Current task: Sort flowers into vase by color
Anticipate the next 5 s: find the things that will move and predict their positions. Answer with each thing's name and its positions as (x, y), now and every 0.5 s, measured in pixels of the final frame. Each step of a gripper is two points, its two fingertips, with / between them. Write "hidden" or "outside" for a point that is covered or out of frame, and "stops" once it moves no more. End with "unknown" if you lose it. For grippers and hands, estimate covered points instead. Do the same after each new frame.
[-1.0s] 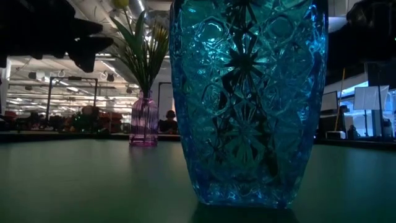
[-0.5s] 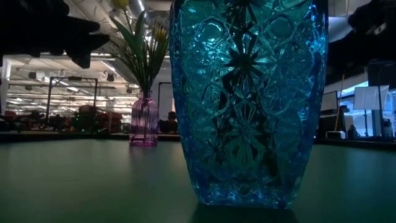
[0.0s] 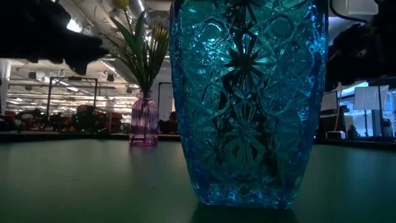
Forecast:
robot's left gripper: (109, 47)/(101, 38) (100, 52)/(90, 44) stops
robot's right gripper: (302, 68)/(301, 68) (297, 70)/(297, 70) (297, 73)/(297, 73) (297, 73)/(297, 73) (296, 86)/(296, 87) (307, 126)/(306, 126) (304, 106)/(304, 106) (310, 72)/(309, 73) (313, 48)/(312, 49) (313, 53)/(312, 54) (313, 53)/(312, 55)

